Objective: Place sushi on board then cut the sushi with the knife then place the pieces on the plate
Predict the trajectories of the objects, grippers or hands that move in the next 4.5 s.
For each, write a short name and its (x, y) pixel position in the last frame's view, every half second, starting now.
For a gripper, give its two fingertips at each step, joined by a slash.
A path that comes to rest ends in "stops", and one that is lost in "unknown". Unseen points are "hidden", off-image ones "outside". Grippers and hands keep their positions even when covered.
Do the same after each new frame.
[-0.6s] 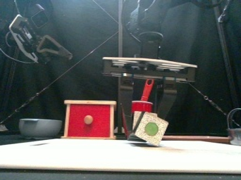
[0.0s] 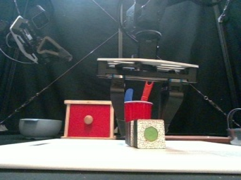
robot's left gripper: (64, 59)/(64, 59) (63, 63)/(63, 62) (63, 63)/(63, 63) (63, 64)/(62, 64) (64, 67)/(64, 67) (64, 68)/(64, 68) (62, 71)/(62, 71) (61, 73)/(61, 73) (59, 75)/(59, 75) (59, 75)/(59, 75)
robot's right gripper: (117, 117)/(152, 122) (127, 97)/(160, 101) (141, 63)/(163, 71) (149, 55)/(161, 66) (149, 65)/(155, 76) (141, 77)/(146, 87) (137, 85)/(143, 94) (138, 90)/(142, 97) (139, 92)/(144, 99) (142, 94)/(144, 98)

